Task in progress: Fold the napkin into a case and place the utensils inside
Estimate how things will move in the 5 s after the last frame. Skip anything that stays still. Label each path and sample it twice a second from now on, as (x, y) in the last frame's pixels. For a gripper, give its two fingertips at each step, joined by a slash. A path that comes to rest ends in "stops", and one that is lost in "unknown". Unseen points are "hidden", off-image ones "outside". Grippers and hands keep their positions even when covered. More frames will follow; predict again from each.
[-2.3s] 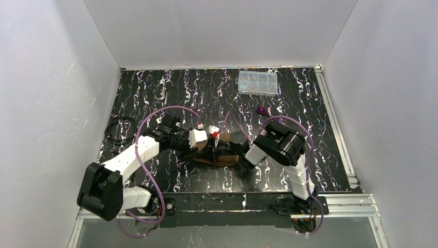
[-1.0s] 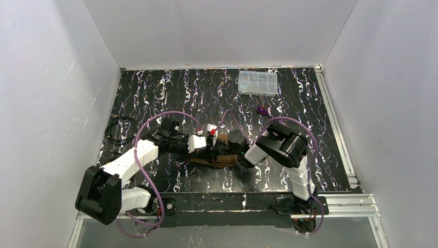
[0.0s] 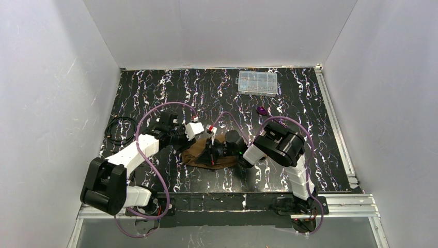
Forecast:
left gripper: (178, 151)/(183, 150) (182, 149)/(185, 148) (183, 149)/(185, 149) (185, 153)/(187, 152) (185, 152)/(187, 151) (184, 149)/(186, 148) (185, 151)/(188, 150) (185, 152)/(188, 151) (182, 150)/(186, 149) (183, 153)/(192, 150) (183, 158)/(193, 153)
right gripper: (196, 159)/(198, 162) (197, 159)/(198, 162) (200, 156)/(202, 158) (202, 151)/(203, 154) (201, 151)/(203, 153) (199, 151)/(202, 153) (198, 151)/(200, 153) stops

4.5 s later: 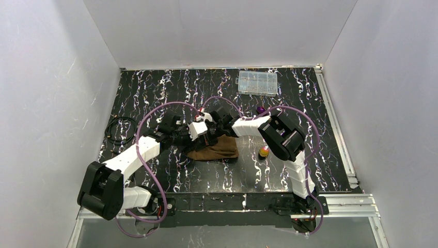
left gripper: (183, 153)/(192, 150) (183, 159)/(193, 153) (183, 157)/(193, 153) (183, 153)/(191, 150) (183, 149)/(189, 148) (183, 152)/(188, 150) (183, 152)/(188, 150) (183, 152)/(187, 151) (184, 154)/(188, 153) (187, 157)/(190, 157) (189, 157)/(190, 160)
right gripper: (196, 148)/(198, 149) (197, 149)/(200, 150) (198, 149)/(200, 151) (197, 151)/(200, 152) (197, 153)/(199, 154) (196, 153)/(199, 155) (195, 153)/(198, 155) (195, 153)/(197, 154) (196, 151)/(199, 153) (203, 147)/(209, 148) (217, 143)/(227, 142)

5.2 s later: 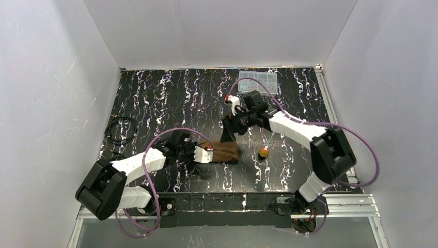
right gripper: (222, 142)/(233, 140) (229, 147)/(241, 152) (229, 150)/(239, 154) (229, 153)/(235, 154) (224, 147)/(228, 147) (229, 149)/(233, 148) (229, 149)/(233, 148) (227, 148)/(230, 147) (222, 145)/(225, 145) (219, 143)/(224, 141) (225, 143)/(235, 144)

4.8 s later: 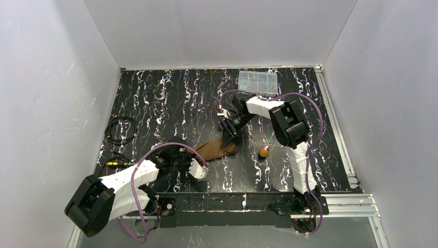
right gripper: (223, 146)/(231, 143) (228, 138)/(242, 145) (230, 151)/(240, 155) (223, 152)/(231, 155) (223, 149)/(232, 153) (221, 155)/(230, 161) (222, 153)/(226, 154) (218, 147)/(222, 147) stops

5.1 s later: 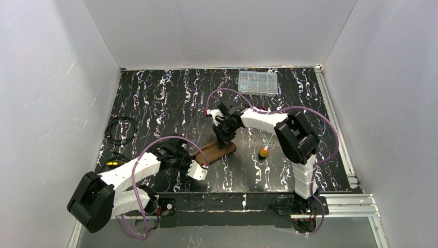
left gripper: (188, 164)/(187, 167) (187, 161)/(187, 166) (188, 159)/(192, 162) (192, 160)/(211, 152) (196, 156)/(213, 149) (199, 153)/(208, 149) (201, 153)/(205, 151) stops
right gripper: (220, 147)/(223, 147) (219, 147)/(223, 147) (219, 146)/(224, 146) (218, 147)/(223, 146) (217, 147)/(221, 146) (223, 141)/(232, 145) (227, 144)/(239, 151) (227, 146)/(239, 154) (227, 143)/(239, 152) (234, 140)/(248, 147) (233, 141)/(246, 149)

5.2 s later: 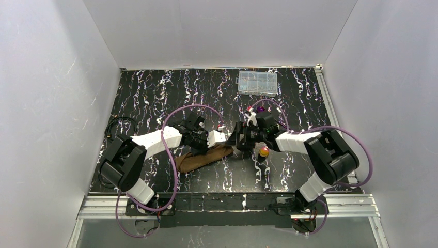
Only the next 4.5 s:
brown cloth napkin: (204, 157) (204, 157) (204, 156) (204, 155) (204, 155) (205, 155) (205, 156) (209, 150) (214, 146) (215, 153)
left gripper: (201, 153)/(205, 151) (198, 153)/(203, 150) (187, 152)/(198, 146) (177, 155)/(190, 148) (174, 166)/(174, 171) (181, 165)/(175, 172) (184, 163)/(178, 169) (187, 156)/(184, 160) (194, 147)/(193, 150) (199, 151)/(197, 153)
right gripper: (228, 143)/(240, 152) (226, 145)/(236, 153) (225, 146)/(234, 152) (225, 147)/(232, 151) (225, 147)/(232, 151) (225, 147)/(232, 151) (225, 147)/(232, 151) (225, 139)/(232, 143) (225, 134)/(233, 136) (224, 143)/(233, 144)

